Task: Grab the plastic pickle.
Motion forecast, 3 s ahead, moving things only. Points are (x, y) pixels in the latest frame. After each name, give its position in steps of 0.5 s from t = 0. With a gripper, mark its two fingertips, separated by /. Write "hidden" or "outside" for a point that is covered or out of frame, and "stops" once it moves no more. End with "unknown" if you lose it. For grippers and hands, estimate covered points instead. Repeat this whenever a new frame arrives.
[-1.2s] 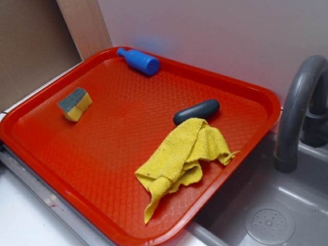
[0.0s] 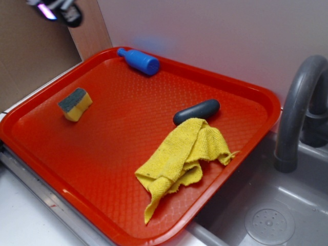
dark green plastic pickle: (197, 112) (197, 112) (197, 112) (202, 116) (201, 119) (182, 98) (153, 41)
yellow cloth: (180, 159) (180, 159) (180, 159) (180, 163) (178, 166) (175, 166) (176, 163)
black robot gripper: (50, 18)/(74, 24) (116, 46)/(141, 60) (162, 78)/(187, 100) (181, 107)/(202, 131) (187, 120)/(204, 144) (165, 104)/(185, 122) (136, 50)/(158, 62)

